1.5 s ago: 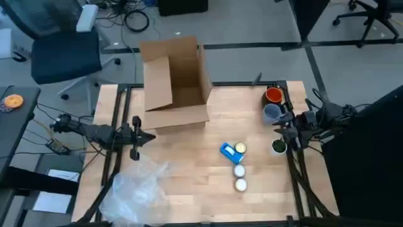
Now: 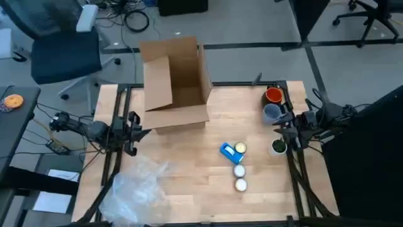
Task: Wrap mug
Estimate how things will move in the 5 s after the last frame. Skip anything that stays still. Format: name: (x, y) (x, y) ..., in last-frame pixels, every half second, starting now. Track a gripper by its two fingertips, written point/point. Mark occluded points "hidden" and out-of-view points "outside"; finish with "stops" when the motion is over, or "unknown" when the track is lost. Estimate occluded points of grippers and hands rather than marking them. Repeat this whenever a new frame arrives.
clear bubble wrap sheet: (134, 192) (134, 192) (134, 192) (134, 192) (134, 192) (134, 192) (134, 192) (149, 183) (167, 172) (186, 161) (190, 157)
left gripper: (152, 129)/(152, 131) (154, 143)/(153, 145) (144, 153)/(142, 158) (134, 156)/(127, 167) (129, 155)/(122, 168) (131, 158)/(124, 169) (132, 161)/(129, 165) (143, 156)/(142, 159) (157, 149)/(157, 151) (171, 143)/(171, 144) (173, 141)/(173, 142)
right gripper: (272, 124)/(273, 131) (272, 124)/(273, 131) (272, 124)/(273, 131) (275, 120)/(278, 127) (281, 117)/(285, 123) (287, 115)/(291, 121) (288, 113)/(292, 120) (273, 117)/(275, 124) (253, 122)/(254, 128) (233, 127)/(233, 133) (214, 126)/(214, 133)

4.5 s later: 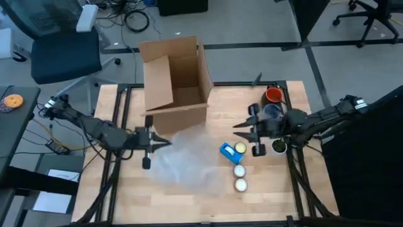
clear bubble wrap sheet: (186, 161) (190, 157) (190, 157) (190, 158) (193, 160) (204, 150) (221, 149) (238, 155) (231, 167) (203, 179) (203, 178)
left gripper: (171, 143)/(171, 144) (173, 141)/(173, 142) (173, 141)/(173, 143) (174, 142)/(174, 143) (169, 136)/(168, 143) (161, 154)/(160, 161) (166, 166)/(165, 173) (178, 173)/(177, 179) (189, 172)/(188, 177) (188, 165)/(188, 170) (184, 167)/(184, 173)
right gripper: (233, 127)/(233, 133) (214, 126)/(214, 133) (212, 134)/(211, 143) (201, 145)/(201, 152) (201, 161)/(201, 163) (211, 127)/(211, 129) (240, 128)/(240, 130) (261, 133)/(261, 135) (242, 152)/(242, 154) (194, 178)/(194, 179) (194, 175)/(194, 176)

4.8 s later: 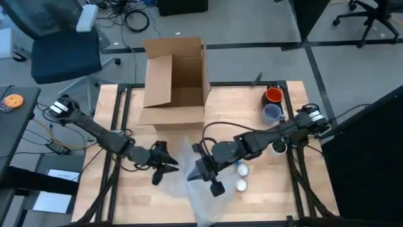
clear bubble wrap sheet: (198, 180) (210, 176) (188, 173) (184, 173) (186, 170) (185, 170) (185, 170) (185, 170) (185, 170) (182, 172) (181, 174)
left gripper: (179, 164)/(179, 170) (191, 171)/(191, 178) (154, 161)/(156, 164) (147, 168)/(150, 175) (159, 177)/(160, 185) (176, 178)/(177, 186) (182, 178)/(183, 185) (159, 179)/(163, 187) (177, 183)/(180, 190) (173, 179)/(175, 184) (172, 176)/(175, 181)
right gripper: (187, 179)/(187, 180) (203, 168)/(203, 170) (198, 175)/(198, 177) (167, 167)/(167, 168) (166, 158)/(166, 167) (178, 158)/(179, 171) (194, 161)/(196, 174) (221, 165)/(223, 177) (234, 177)/(236, 182) (221, 183)/(222, 186) (206, 170)/(207, 176)

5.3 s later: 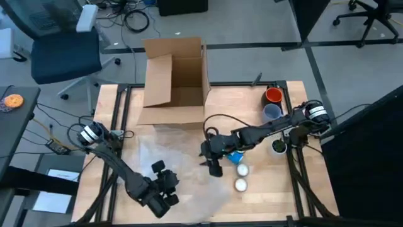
clear bubble wrap sheet: (181, 175) (180, 172) (177, 168) (177, 165) (173, 166) (170, 166) (170, 165) (170, 164) (171, 164) (172, 164) (174, 165)
left gripper: (176, 175)/(179, 182) (171, 168)/(175, 175) (170, 162)/(174, 168) (165, 165)/(169, 170) (147, 175)/(149, 178) (158, 179)/(162, 185) (183, 173)/(187, 181) (185, 163)/(188, 168) (177, 157)/(178, 160) (186, 164)/(187, 170) (196, 169)/(197, 177)
right gripper: (199, 155)/(199, 165) (205, 167)/(207, 174) (204, 158)/(206, 163) (201, 151)/(202, 153) (201, 152)/(202, 154) (204, 163)/(206, 170) (207, 152)/(209, 160) (207, 138)/(208, 145) (212, 149)/(214, 157) (224, 152)/(226, 161) (241, 135)/(244, 144)

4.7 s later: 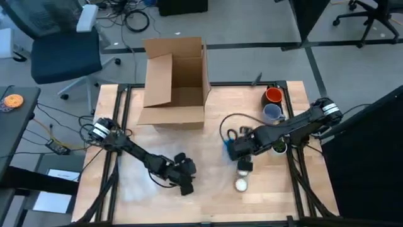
clear bubble wrap sheet: (173, 165) (175, 165) (176, 166) (176, 166) (176, 166) (176, 166) (177, 166) (180, 164) (183, 163) stops
blue-grey mug: (271, 114) (271, 114) hidden (271, 114) (271, 114) (269, 113) (239, 137) (215, 161) (204, 164) (194, 165) (200, 164)
left gripper: (193, 169)/(195, 177) (198, 169)/(199, 177) (198, 173)/(198, 182) (198, 174)/(198, 183) (200, 169)/(201, 177) (203, 165)/(206, 173) (192, 165)/(195, 171) (190, 158)/(191, 160) (191, 158)/(192, 160) (174, 171)/(175, 173) (171, 178)/(173, 180)
right gripper: (229, 149)/(231, 158) (250, 126)/(253, 134) (259, 111)/(263, 119) (261, 105)/(266, 112) (261, 109)/(266, 114) (263, 112)/(265, 114) (241, 137)/(243, 140) (220, 162)/(222, 165) (208, 167)/(210, 169) (198, 167)/(200, 170) (202, 168)/(204, 171)

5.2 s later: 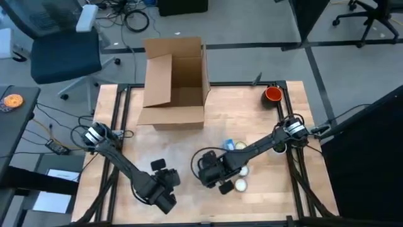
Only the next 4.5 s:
blue-grey mug: (207, 163) (202, 162) (200, 161) stops
left gripper: (174, 179)/(175, 182) (180, 176)/(181, 178) (182, 175)/(183, 178) (183, 175)/(184, 178) (184, 176)/(186, 179) (187, 177)/(188, 179) (189, 173)/(191, 176) (188, 172)/(189, 174) (187, 173)/(188, 175) (194, 164)/(196, 166)
right gripper: (207, 168)/(208, 171) (202, 166)/(204, 169) (200, 165)/(203, 169) (200, 163)/(205, 170) (214, 158)/(218, 167) (230, 140)/(232, 150) (226, 151)/(225, 159) (221, 161)/(221, 164) (215, 167)/(215, 169) (217, 175)/(217, 177)

